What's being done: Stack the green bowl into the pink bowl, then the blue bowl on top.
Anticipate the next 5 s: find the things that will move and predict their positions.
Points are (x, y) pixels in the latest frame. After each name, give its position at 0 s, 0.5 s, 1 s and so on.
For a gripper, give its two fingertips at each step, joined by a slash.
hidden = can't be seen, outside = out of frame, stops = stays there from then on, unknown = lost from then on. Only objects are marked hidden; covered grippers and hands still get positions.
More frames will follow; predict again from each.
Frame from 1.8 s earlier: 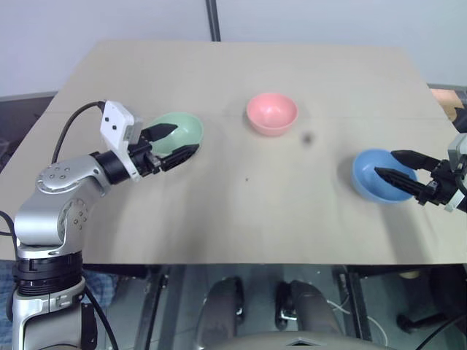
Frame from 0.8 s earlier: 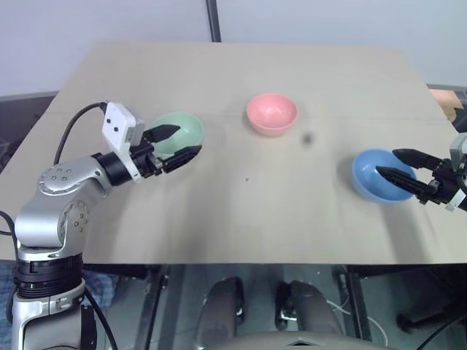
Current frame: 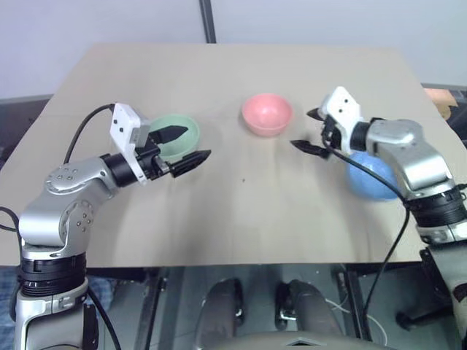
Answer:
pink bowl: (267, 114) (264, 114) (262, 114) (260, 113) (261, 112) (263, 109) (260, 137) (272, 168) stops
green bowl: (171, 136) (168, 138) (166, 139) (164, 140) (163, 140) (162, 140) (166, 138) stops
left gripper: (188, 128)/(212, 151) (184, 136)/(206, 159) (183, 145)/(204, 168) (184, 148)/(205, 172) (186, 148)/(206, 173) (188, 148)/(208, 174) (189, 149)/(209, 174) (193, 149)/(212, 174) (193, 148)/(212, 173) (193, 147)/(212, 172) (191, 143)/(211, 168)
right gripper: (306, 113)/(290, 141) (277, 111)/(266, 139) (259, 110)/(252, 134) (255, 114)/(251, 129) (258, 117)/(255, 127) (263, 119)/(260, 126) (268, 148)/(265, 156) (285, 179)/(282, 187) (293, 155)/(290, 179) (301, 131)/(298, 172) (345, 133)/(329, 168)

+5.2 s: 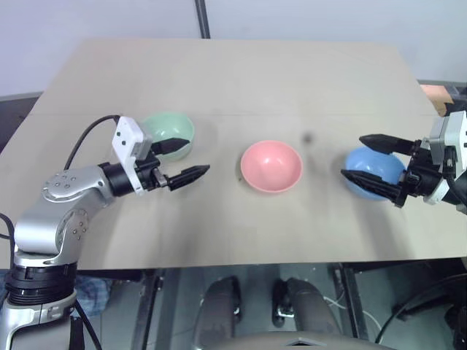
green bowl: (166, 135) (167, 135) (168, 133) (186, 122) (234, 109) (280, 135) (281, 152) (274, 163) stops
blue bowl: (376, 174) (378, 174) (380, 175) (381, 175) (382, 176) (381, 175) (380, 174) (379, 174) (379, 174) (385, 173) (374, 158)
left gripper: (190, 141)/(210, 166) (172, 139)/(193, 159) (180, 144)/(193, 154) (198, 138)/(208, 144) (239, 130)/(247, 140) (275, 158)/(278, 169) (277, 140)/(277, 163) (247, 127)/(250, 156) (188, 137)/(195, 164) (182, 152)/(186, 180) (184, 149)/(188, 177)
right gripper: (358, 139)/(340, 171) (370, 140)/(350, 172) (373, 141)/(352, 172) (375, 139)/(353, 171) (375, 140)/(353, 172) (371, 145)/(349, 177) (372, 145)/(350, 178) (371, 149)/(349, 179) (376, 165)/(352, 183) (374, 175)/(355, 190) (362, 171)/(350, 179)

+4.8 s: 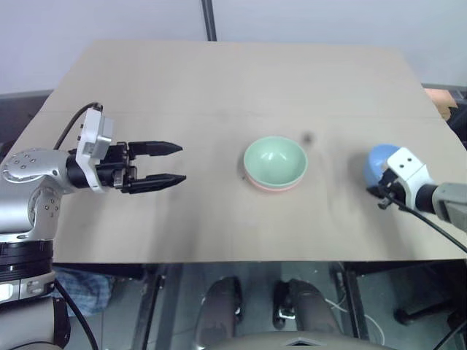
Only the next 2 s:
blue bowl: (392, 171) (339, 132) (313, 142) (288, 152) (273, 157)
right gripper: (377, 182)/(366, 189) (333, 149)/(318, 159) (344, 153)/(331, 168) (354, 157)/(343, 177) (360, 160)/(351, 183)

